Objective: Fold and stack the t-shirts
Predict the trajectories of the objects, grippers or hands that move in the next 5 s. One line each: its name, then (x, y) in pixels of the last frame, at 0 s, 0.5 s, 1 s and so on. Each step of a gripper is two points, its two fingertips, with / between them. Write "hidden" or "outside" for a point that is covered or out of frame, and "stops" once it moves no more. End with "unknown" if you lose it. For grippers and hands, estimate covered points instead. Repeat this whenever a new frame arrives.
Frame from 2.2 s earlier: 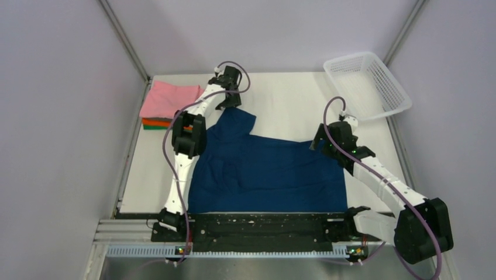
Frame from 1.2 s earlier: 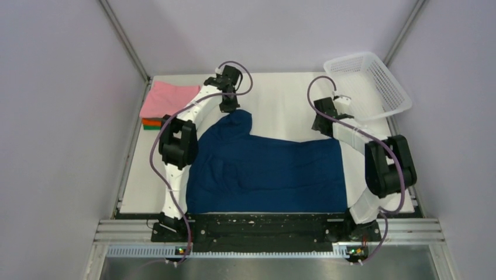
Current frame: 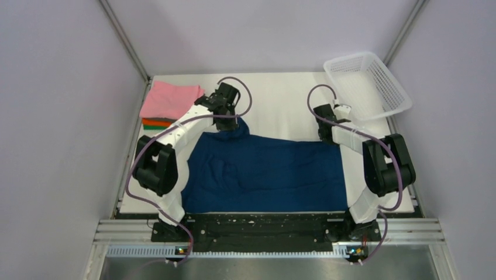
navy blue t-shirt with cartoon print: (262, 172) (264, 178) (265, 182) (264, 183) (264, 183) (264, 183) (264, 183) (264, 183) (264, 180) (269, 159) (272, 143)
robot's left gripper: (232, 130)/(232, 130) (228, 148)/(228, 148) (217, 162)/(217, 162) (214, 174)/(214, 174) (208, 204)/(219, 201) (218, 183)/(239, 178) (233, 186)/(253, 184) (230, 197)/(251, 198) (221, 178)/(240, 169) (241, 128)/(257, 118) (272, 94)/(280, 81)
robot's right gripper: (334, 140)/(334, 140) (337, 145)/(337, 146) (340, 151)/(340, 151) (339, 164)/(340, 164) (334, 171)/(346, 177) (329, 156)/(350, 167) (325, 160)/(347, 169) (324, 159)/(346, 168) (301, 161)/(321, 165) (292, 170)/(312, 172) (269, 201)/(283, 192)

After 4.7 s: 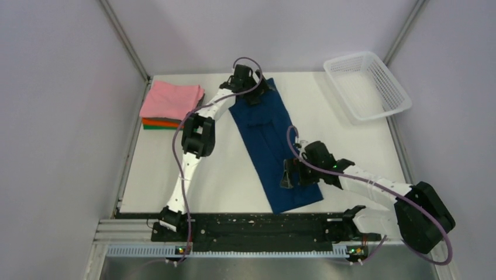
navy blue t-shirt with cartoon print: (274, 145) (270, 142) (270, 142) (270, 142) (270, 142) (270, 142) (269, 146) (268, 138) (267, 127) (267, 123) (267, 122)
robot's left gripper: (260, 102)/(273, 91) (273, 93)/(282, 81) (270, 74)/(286, 70) (258, 144)/(278, 145) (243, 205)/(260, 205) (258, 205)/(259, 205) (250, 210)/(250, 210) (258, 187)/(258, 187) (253, 144)/(253, 144) (253, 129)/(253, 129) (239, 126)/(258, 120)
robot's right gripper: (281, 185)/(299, 181) (268, 203)/(283, 193) (279, 183)/(298, 177) (289, 186)/(309, 186) (292, 198)/(308, 199) (300, 200)/(301, 200) (296, 206)/(296, 206) (292, 189)/(292, 189) (292, 144)/(292, 144) (291, 125)/(291, 125) (282, 119)/(300, 120)

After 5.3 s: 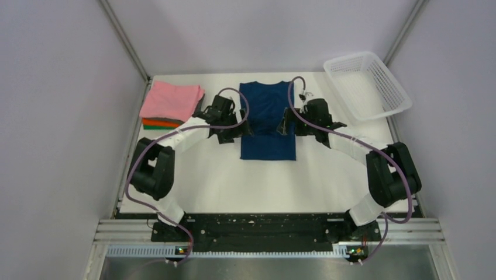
navy blue t-shirt with cartoon print: (267, 121) (267, 121) (267, 121) (267, 121) (267, 121) (268, 122) (270, 138) (267, 151) (265, 145) (265, 141) (266, 139)
robot's left gripper: (234, 141)/(252, 134) (220, 169)/(238, 161) (223, 167)/(241, 159) (242, 158)/(247, 155) (247, 157)/(247, 157) (248, 157)/(248, 157) (245, 174)/(245, 174) (240, 188)/(240, 188) (234, 144)/(234, 144) (235, 120)/(235, 120) (238, 115)/(238, 115)
robot's right gripper: (277, 129)/(295, 129) (252, 128)/(268, 126) (261, 117)/(279, 116) (292, 145)/(312, 147) (291, 158)/(308, 160) (288, 159)/(295, 160) (293, 178)/(293, 178) (294, 187)/(294, 187) (295, 150)/(296, 150) (299, 130)/(299, 130) (297, 124)/(298, 124)

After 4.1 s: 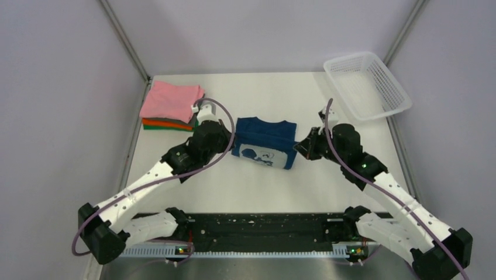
navy blue t-shirt with cartoon print: (264, 143) (265, 141) (266, 139) (267, 137) (267, 136) (267, 136) (267, 136) (267, 135) (267, 135) (271, 136) (247, 123)
robot's left gripper: (234, 136)/(234, 136) (235, 118)/(235, 118) (238, 115)/(238, 115) (237, 116)/(247, 112) (230, 125)/(247, 117) (235, 119)/(253, 115) (237, 114)/(254, 110) (233, 120)/(251, 115) (239, 130)/(255, 127) (257, 129)/(257, 129) (230, 113)/(230, 113)
robot's right gripper: (296, 145)/(296, 145) (299, 128)/(299, 128) (296, 123)/(297, 123) (295, 118)/(304, 121) (285, 120)/(298, 122) (276, 117)/(286, 121) (276, 116)/(287, 121) (288, 109)/(303, 111) (296, 133)/(313, 135) (300, 135)/(317, 135) (303, 136)/(322, 136)

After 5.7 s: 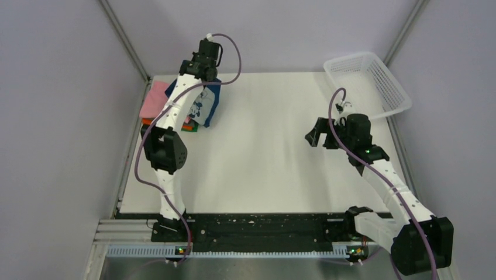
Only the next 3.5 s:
navy blue t-shirt with cartoon print: (197, 99) (186, 99) (176, 101) (168, 101) stops
robot's left gripper: (187, 77)/(188, 77) (178, 70)/(178, 70) (162, 82)/(162, 82) (150, 93)/(150, 93) (122, 89)/(141, 85) (143, 85)/(163, 78) (188, 132)/(209, 124) (178, 152)/(197, 140)
robot's right gripper: (306, 136)/(326, 136) (306, 137)/(326, 138) (307, 138)/(326, 140) (307, 140)/(327, 141) (307, 141)/(327, 143) (308, 138)/(329, 140) (322, 139)/(343, 146) (333, 136)/(354, 145)

